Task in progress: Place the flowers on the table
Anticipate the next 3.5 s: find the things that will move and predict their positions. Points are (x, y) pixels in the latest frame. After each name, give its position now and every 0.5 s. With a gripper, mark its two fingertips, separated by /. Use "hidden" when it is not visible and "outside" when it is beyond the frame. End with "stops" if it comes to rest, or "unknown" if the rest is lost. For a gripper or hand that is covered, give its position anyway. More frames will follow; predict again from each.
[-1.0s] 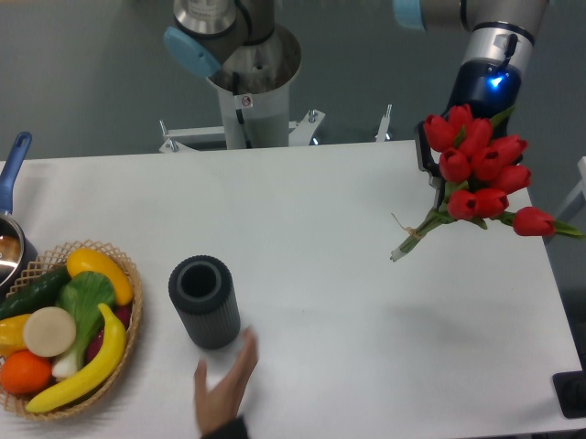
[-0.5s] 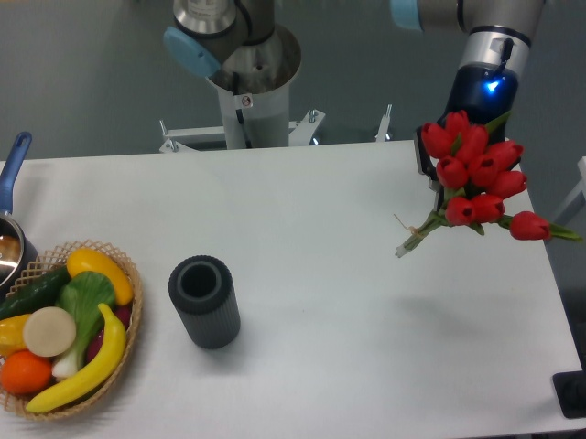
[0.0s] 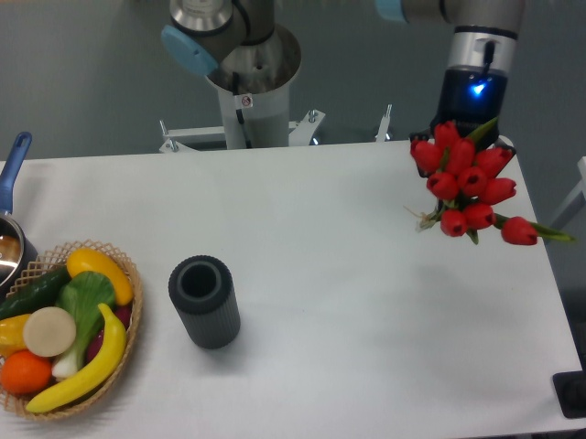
red tulip bouquet: (467, 189) (442, 213) (412, 252) (390, 281) (378, 297) (368, 308) stops
gripper: (454, 211)/(437, 208) (446, 211)/(431, 210) (419, 238)/(405, 236) (398, 272)/(385, 268) (409, 286)/(369, 274) (448, 278)/(392, 267) (476, 238)/(419, 220) (492, 185)/(440, 162)

